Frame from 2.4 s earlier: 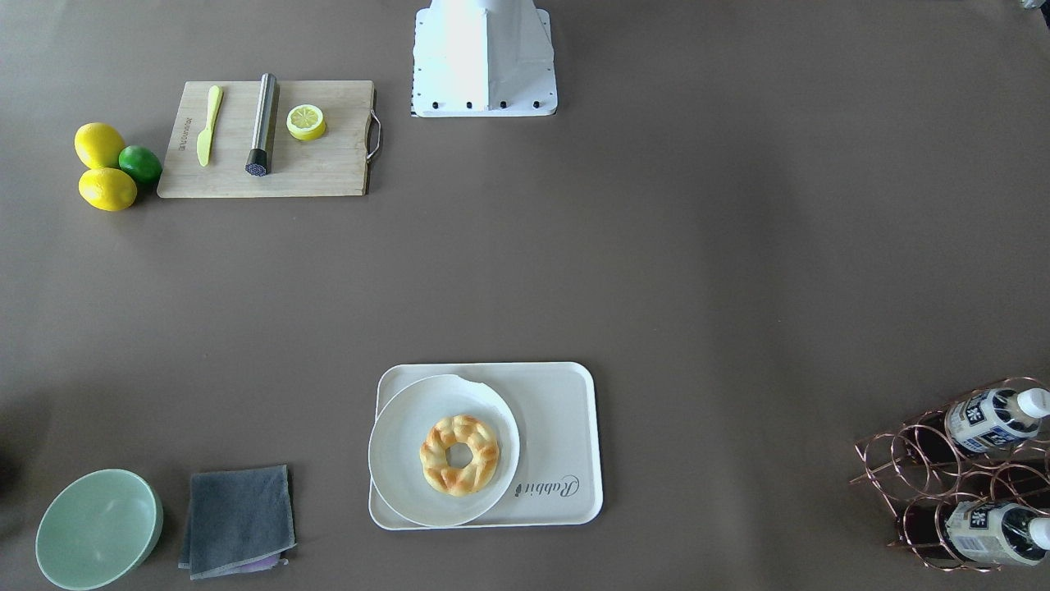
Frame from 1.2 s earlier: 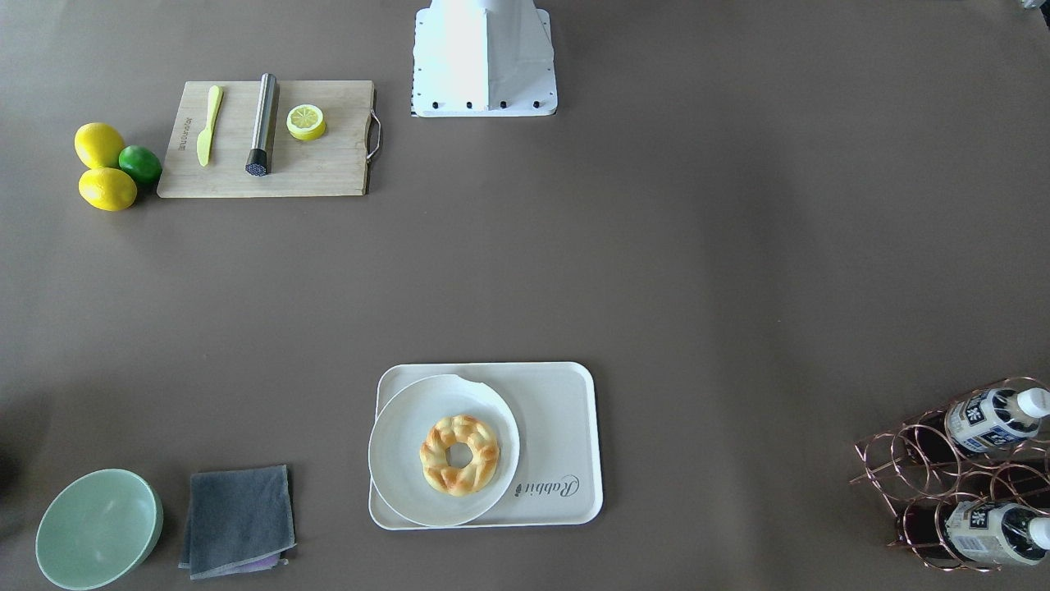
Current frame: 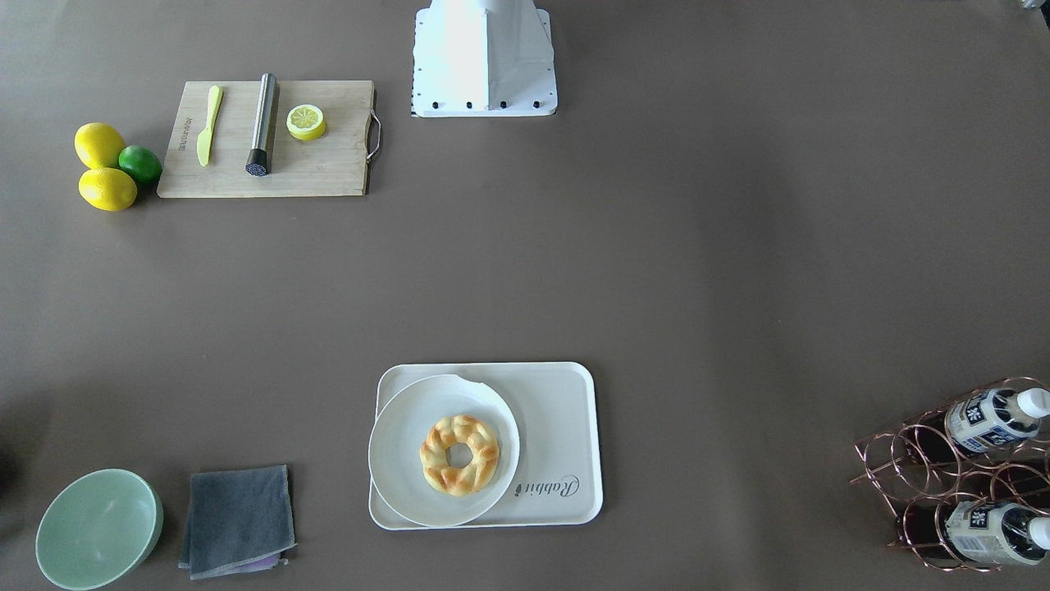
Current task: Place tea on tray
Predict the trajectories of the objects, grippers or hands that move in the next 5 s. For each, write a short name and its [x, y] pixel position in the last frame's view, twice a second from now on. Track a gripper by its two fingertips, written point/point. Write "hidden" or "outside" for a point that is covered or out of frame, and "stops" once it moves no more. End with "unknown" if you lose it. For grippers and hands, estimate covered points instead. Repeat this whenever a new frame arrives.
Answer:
dark tea bottle with white cap: [981, 425] [981, 425] [981, 425] [981, 425] [981, 425] [981, 425] [981, 425] [981, 425] [981, 425] [993, 425] [1008, 424]
robot's left gripper: outside outside outside outside outside/[1009, 285] outside/[986, 322] outside/[996, 372] outside/[993, 398] outside/[993, 406] [1040, 405]/[1012, 407] outside/[1046, 405]

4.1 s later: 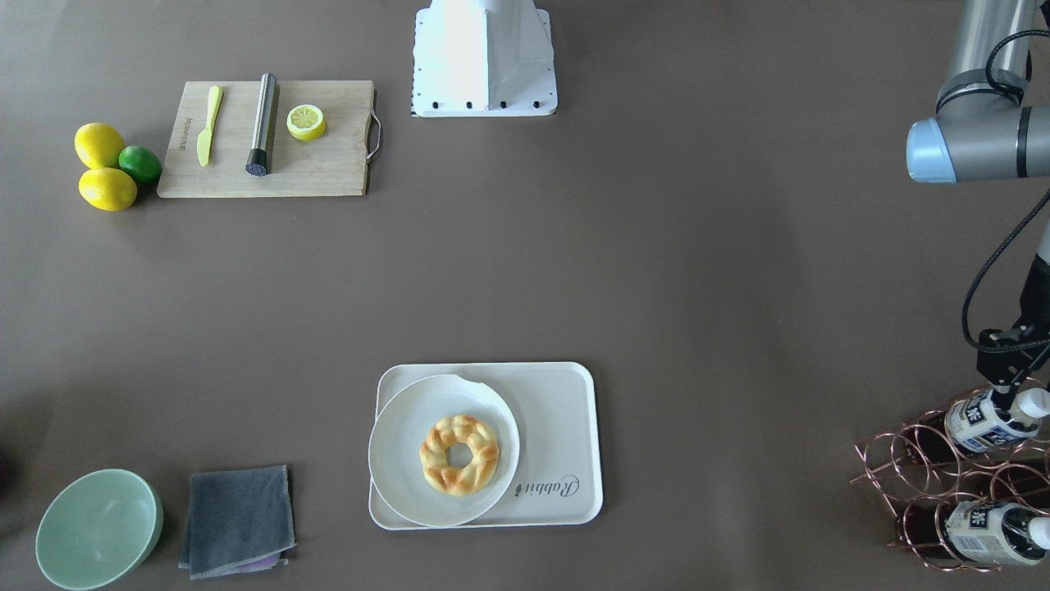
dark tea bottle with white cap: [981, 425] [995, 425] [1010, 424] [1022, 419] [1020, 380] [979, 350] [834, 347] [678, 299] [522, 250] [478, 227] [470, 221]
robot's left gripper: outside/[992, 405] [1044, 405]/[1015, 407] outside outside outside outside [903, 311]/[871, 313] [672, 270]/[643, 270] [533, 210]/[507, 206] [485, 179]/[460, 175] [484, 177]/[460, 174]

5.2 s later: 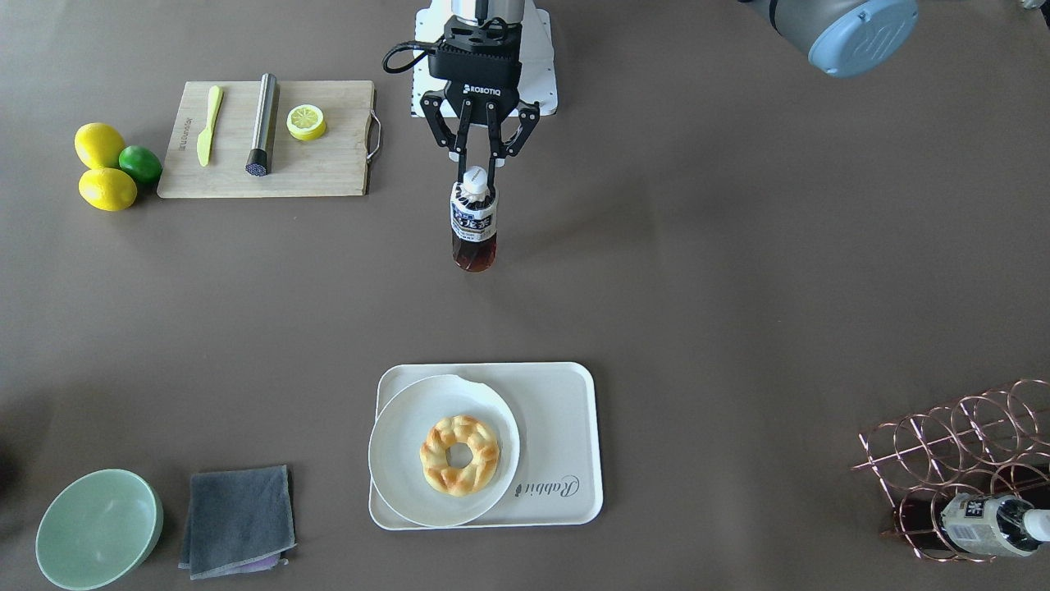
dark tea bottle with white cap: [474, 223] [488, 232] [499, 240] [503, 242] stops
robot's left gripper: [488, 180]/[464, 176] [506, 192]/[482, 189] [514, 198]/[490, 196] [522, 199]/[486, 196] [538, 184]/[470, 176] [665, 231]/[585, 222] [953, 274]/[856, 269] outside outside outside outside
robot's right gripper: outside outside outside outside outside outside outside [20, 241]/outside [220, 236]/[142, 253] [360, 221]/[286, 237] [480, 220]/[406, 230]

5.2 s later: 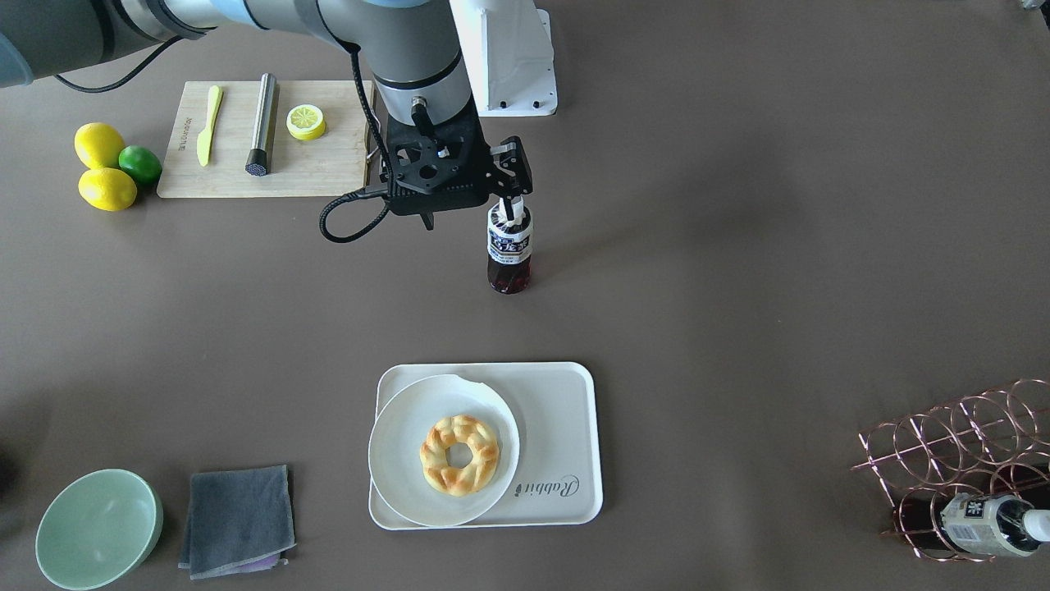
dark tea bottle with white cap: [510, 245] [510, 245] [510, 245] [510, 245] [510, 245] [509, 249] [504, 265] [505, 286] [533, 335] [558, 381] [554, 397]
robot's right gripper: [506, 215]/[433, 225] [546, 204]/[474, 208] [548, 219]/[478, 218] [549, 213]/[481, 214] [543, 213]/[487, 213] [523, 220]/[498, 220] [516, 221]/[491, 222] [516, 252]/[488, 253] [548, 296]/[520, 297] [573, 353]/[543, 352] [562, 393]/[533, 392]

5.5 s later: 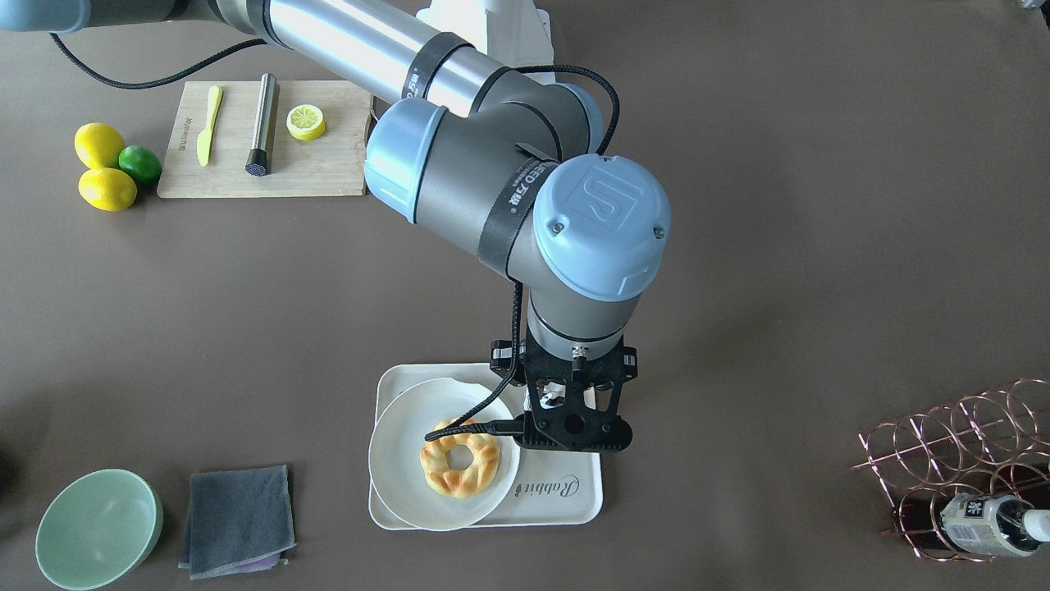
robot's right gripper: [567, 391]/[538, 389] [581, 389]/[553, 388] [590, 395]/[562, 394] [587, 397]/[559, 397] [579, 402]/[552, 401] [601, 402]/[527, 401] [590, 378]/[504, 374] [471, 289]/[377, 283] [195, 246]/[90, 247] outside outside

